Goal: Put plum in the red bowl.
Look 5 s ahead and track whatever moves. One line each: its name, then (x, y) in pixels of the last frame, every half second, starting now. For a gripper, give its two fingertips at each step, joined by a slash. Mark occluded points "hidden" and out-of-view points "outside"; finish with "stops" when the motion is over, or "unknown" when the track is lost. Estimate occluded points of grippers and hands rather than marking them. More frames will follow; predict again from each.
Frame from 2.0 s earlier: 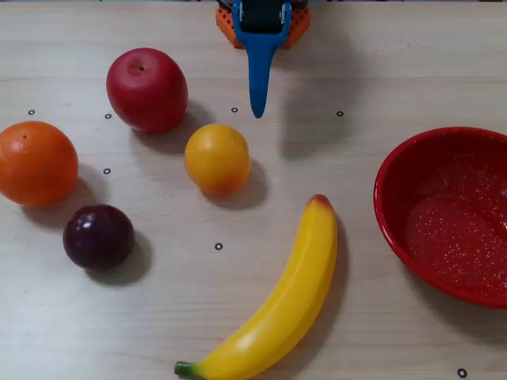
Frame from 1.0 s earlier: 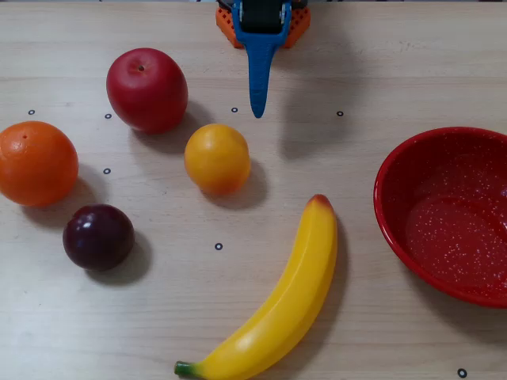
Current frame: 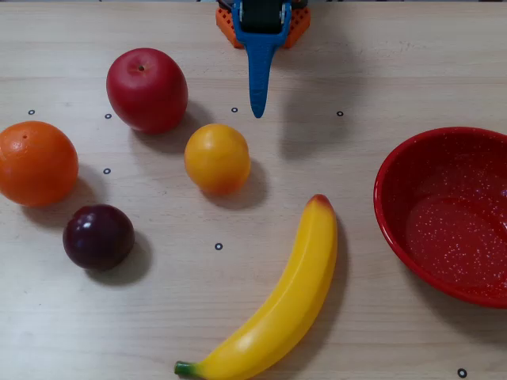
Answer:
blue robot gripper: (258, 113)/(258, 116) (258, 113)/(258, 116) (257, 107)/(257, 110) (250, 95)/(250, 98) (219, 81)/(218, 83) (187, 66)/(187, 68) (152, 81)/(150, 83) (126, 119)/(123, 122) (115, 143)/(96, 184) (105, 159)/(74, 222) (106, 173)/(82, 241)

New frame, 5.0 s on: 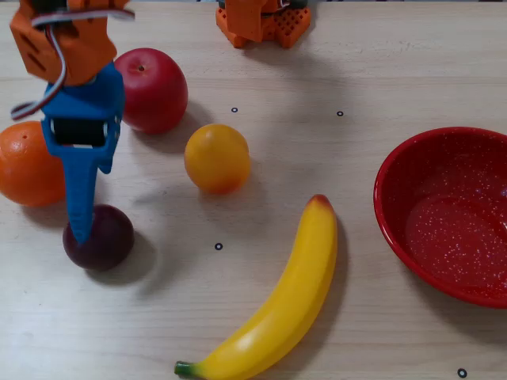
blue robot gripper: (106, 173)/(82, 241) (107, 182)/(86, 251) (109, 190)/(92, 260) (111, 201)/(95, 270) (110, 207)/(94, 277) (109, 211)/(92, 282) (107, 212)/(90, 283) (107, 212)/(92, 280) (107, 212)/(95, 274) (107, 212)/(97, 271) (107, 212)/(100, 270)

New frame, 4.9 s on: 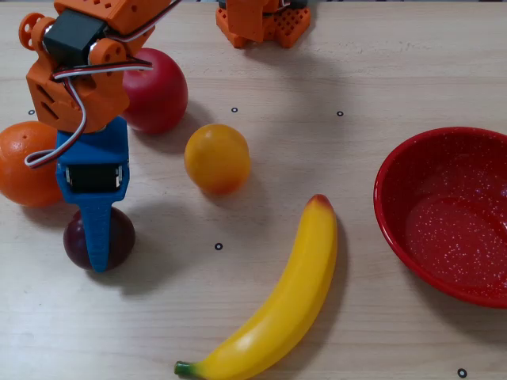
dark purple plum: (100, 237) (103, 234) (93, 198) (83, 162) (83, 112) (88, 53) (135, 66) (291, 89) (450, 95) (504, 122) (490, 176)
blue robot gripper: (107, 212)/(99, 271) (109, 209)/(104, 267) (101, 174)/(91, 229) (93, 140)/(78, 192) (96, 91)/(75, 138) (105, 35)/(79, 72) (145, 44)/(135, 81) (272, 66)/(314, 99) (411, 90)/(484, 102) (480, 121)/(505, 134) (451, 165)/(505, 188)

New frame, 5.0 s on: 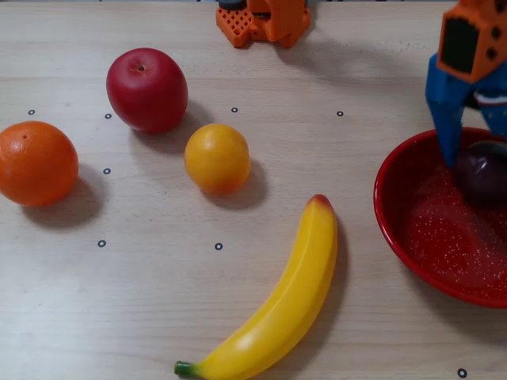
dark purple plum: (490, 176) (475, 211) (475, 211) (488, 212) (493, 244) (494, 250) stops
blue robot gripper: (451, 165)/(505, 188) (439, 199)/(505, 222) (436, 200)/(505, 219) (438, 199)/(505, 222) (429, 191)/(456, 199) (402, 169)/(411, 170) (358, 127)/(364, 126) (302, 78)/(305, 78) (256, 41)/(258, 42) (250, 39)/(251, 40) (252, 63)/(253, 64)

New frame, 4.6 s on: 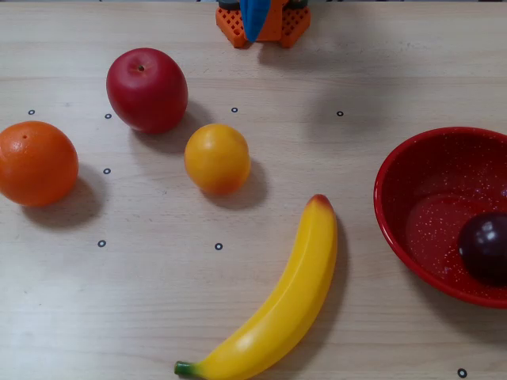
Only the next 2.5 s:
blue robot gripper: (251, 40)/(252, 41) (253, 68)/(253, 70) (254, 96)/(254, 98) (255, 113)/(255, 116) stops

